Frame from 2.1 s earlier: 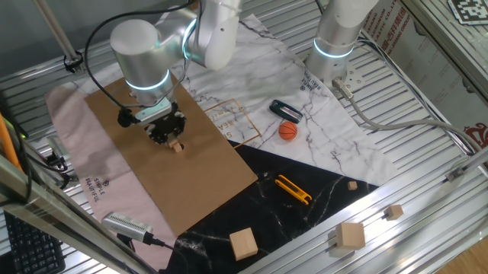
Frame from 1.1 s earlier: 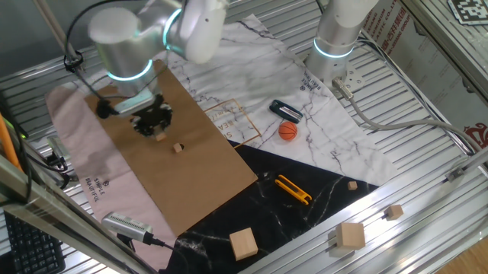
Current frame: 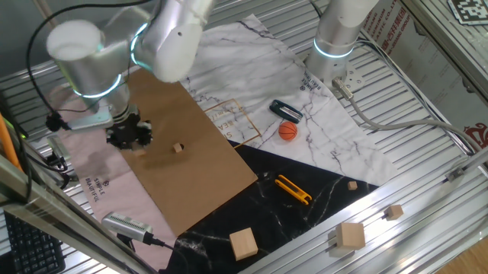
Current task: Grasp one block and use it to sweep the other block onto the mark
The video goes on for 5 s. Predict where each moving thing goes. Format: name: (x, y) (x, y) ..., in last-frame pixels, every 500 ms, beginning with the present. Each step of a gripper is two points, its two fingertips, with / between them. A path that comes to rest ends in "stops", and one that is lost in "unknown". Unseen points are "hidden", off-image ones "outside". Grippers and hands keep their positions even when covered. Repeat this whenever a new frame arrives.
larger wooden block: (139, 150) (143, 151) (146, 152) (150, 154) (152, 157) (152, 157) (153, 158) (156, 157) (157, 158) stops
gripper: (145, 148)/(136, 150) (145, 151)/(137, 151) (148, 156)/(141, 153) (153, 163)/(148, 158) (155, 163)/(150, 158) (155, 164)/(151, 159) (156, 164)/(152, 158) (160, 163)/(155, 157) stops

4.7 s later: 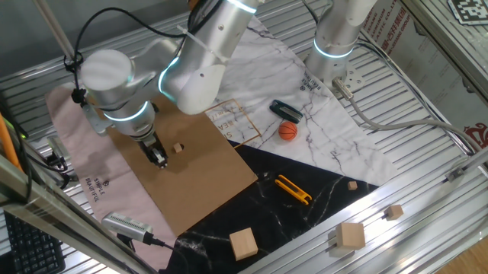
larger wooden block: (159, 160) (161, 158) (163, 156) (165, 154) (167, 153) (167, 153) (168, 153) (169, 152) (168, 153) (165, 155) (165, 155)
gripper: (162, 164)/(158, 158) (163, 162)/(159, 156) (167, 159)/(163, 153) (167, 159)/(163, 153) (169, 158)/(165, 152) (169, 158)/(165, 152) (169, 158)/(165, 152) (171, 157)/(167, 152) (171, 158)/(167, 152) (168, 160)/(163, 154) (166, 161)/(162, 155)

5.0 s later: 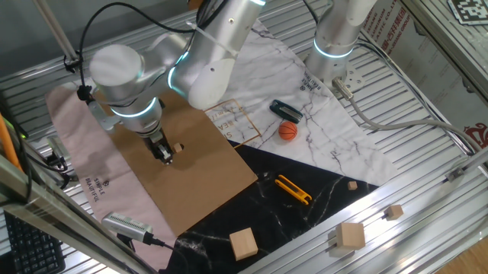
larger wooden block: (165, 155) (166, 155) (167, 154) (170, 153) (171, 152) (172, 151) (173, 150) stops
gripper: (166, 161)/(162, 155) (166, 161)/(162, 155) (168, 159)/(164, 153) (170, 158)/(166, 152) (171, 157)/(167, 151) (172, 157)/(167, 151) (173, 156)/(168, 150) stops

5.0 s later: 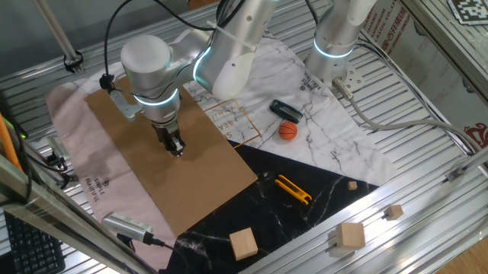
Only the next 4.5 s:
gripper: (175, 154)/(171, 149) (176, 154)/(171, 149) (176, 154)/(171, 148) (176, 154)/(171, 149) (176, 155)/(169, 147) (171, 159)/(163, 149) (162, 160)/(150, 147) (160, 148)/(147, 136) (156, 142)/(147, 133) (151, 135)/(150, 134)

